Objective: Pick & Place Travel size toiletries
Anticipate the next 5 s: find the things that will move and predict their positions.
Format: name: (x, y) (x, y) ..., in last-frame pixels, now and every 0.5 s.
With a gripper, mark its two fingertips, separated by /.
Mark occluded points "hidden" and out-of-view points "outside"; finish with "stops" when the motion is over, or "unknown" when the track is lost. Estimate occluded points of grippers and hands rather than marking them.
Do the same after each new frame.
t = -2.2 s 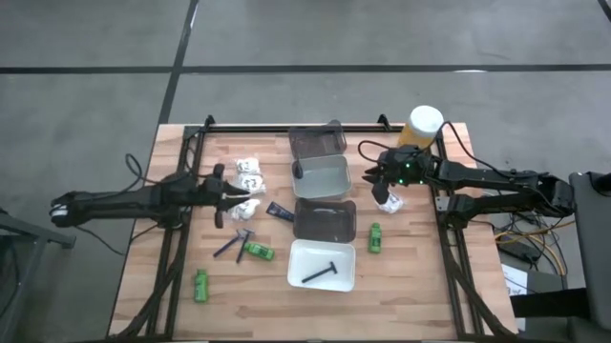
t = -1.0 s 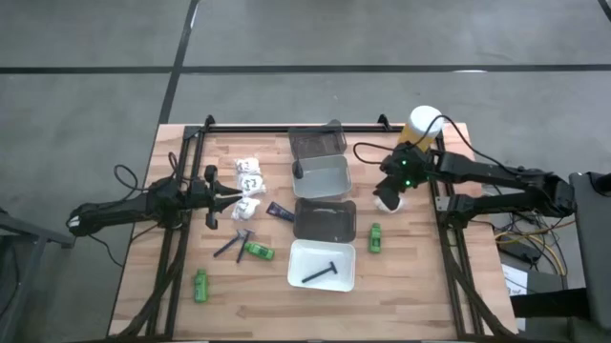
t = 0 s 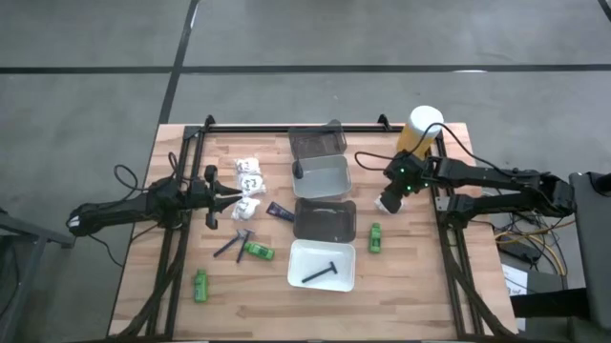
white plastic packet: (389, 202) (390, 202) (391, 202) (393, 202) (398, 203) (394, 200) (388, 195) (372, 198) (356, 201) (333, 211) (316, 215)
robot's right gripper: (381, 195)/(383, 192) (380, 201)/(382, 197) (380, 202)/(383, 196) (380, 207)/(385, 198) (386, 203)/(388, 200) (386, 200)/(386, 200) (384, 192)/(384, 192) (369, 193)/(369, 193) (351, 200)/(351, 200) (330, 214)/(330, 214) (309, 220)/(309, 220)

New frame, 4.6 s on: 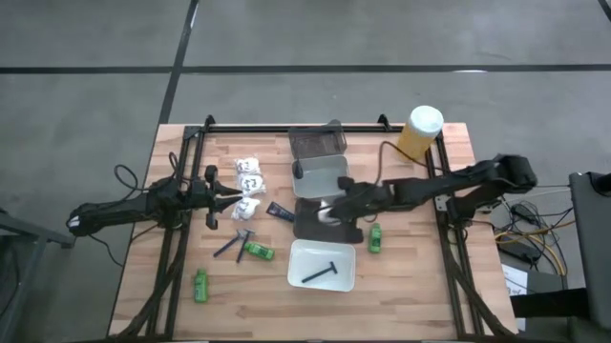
white plastic packet: (328, 213) (312, 215) (309, 217) (310, 220) (313, 228) stops
robot's right gripper: (326, 216)/(326, 216) (307, 219)/(307, 219) (305, 218)/(305, 217) (308, 224)/(306, 217) (318, 221)/(313, 206) (340, 211)/(337, 196) (363, 207)/(361, 194) (369, 204)/(368, 194) (369, 202)/(368, 195) (370, 205)/(370, 202) (382, 227)/(383, 225)

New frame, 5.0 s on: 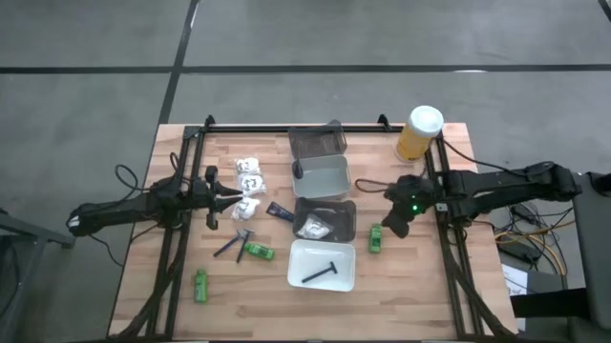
small green bottle: (375, 238) (375, 238) (375, 238) (376, 239) (376, 239) (383, 241) (391, 243) (395, 241) (395, 229) (390, 211) (381, 208)
robot's right gripper: (382, 227)/(383, 225) (394, 238)/(396, 235) (384, 238)/(391, 232) (371, 230)/(385, 224) (370, 235)/(385, 230) (380, 240)/(392, 235) (387, 241)/(394, 236) (384, 241)/(389, 234) (382, 224)/(386, 218) (382, 210)/(385, 203) (373, 207)/(375, 199)

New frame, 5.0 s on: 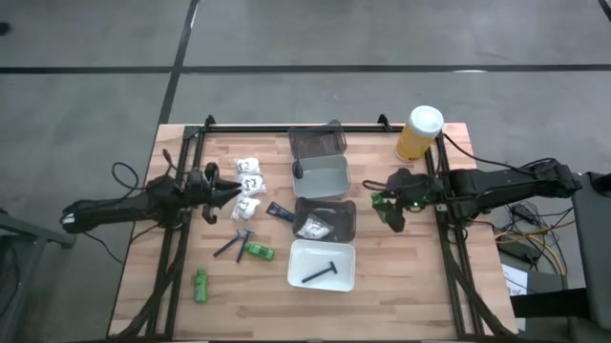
small green bottle: (381, 208) (375, 199) (368, 200) (364, 205) (363, 208) (364, 209) stops
robot's left gripper: (245, 186)/(245, 192) (275, 179)/(275, 191) (320, 182)/(317, 193) (347, 196)/(342, 206) (357, 197)/(352, 206) (359, 199)/(353, 208) (354, 203)/(348, 212) (356, 204)/(350, 213) (356, 203)/(350, 212) stops
robot's right gripper: (373, 207)/(375, 199) (367, 198)/(369, 190) (360, 201)/(359, 192) (354, 207)/(352, 198) (354, 209)/(352, 200) (355, 210)/(353, 202) (356, 212)/(354, 205) stops

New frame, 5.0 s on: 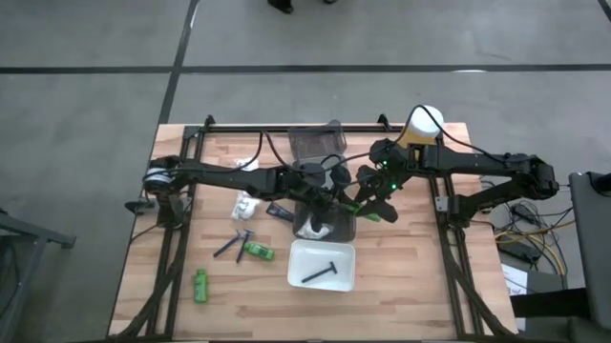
small green bottle: (365, 212) (345, 196) (327, 178) (313, 159) (308, 145) (304, 131) (300, 120) (299, 127) (299, 135) (299, 141) (299, 146)
robot's left gripper: (357, 203)/(354, 209) (338, 189)/(335, 195) (321, 169)/(319, 175) (305, 150)/(304, 156) (300, 136)/(299, 143) (286, 116)/(286, 122) (293, 115)/(293, 121) (299, 129)/(300, 134) (294, 130)/(295, 135) (294, 133)/(296, 138) (295, 134)/(296, 141)
robot's right gripper: (357, 216)/(353, 207) (365, 210)/(359, 192) (378, 200)/(375, 179) (377, 189)/(380, 170) (366, 177)/(370, 160) (369, 162)/(374, 148) (371, 153)/(376, 141) (370, 156)/(374, 146) (369, 162)/(372, 154) stops

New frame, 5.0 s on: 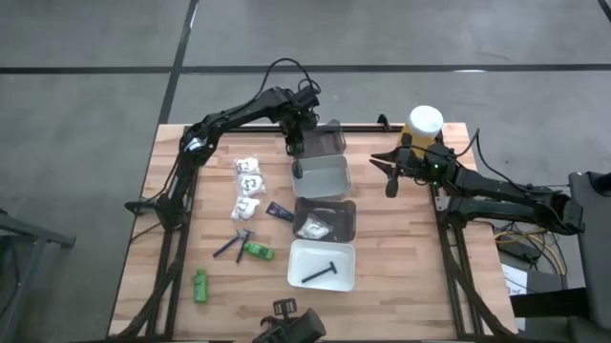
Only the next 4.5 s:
robot's left gripper: (295, 134)/(296, 141) (294, 132)/(295, 139) (296, 124)/(298, 131) (282, 136)/(283, 142) (258, 164)/(260, 170) (262, 208)/(260, 214) (252, 238)/(249, 244) (249, 239)/(247, 246) (249, 238)/(244, 250) (252, 239)/(248, 251)

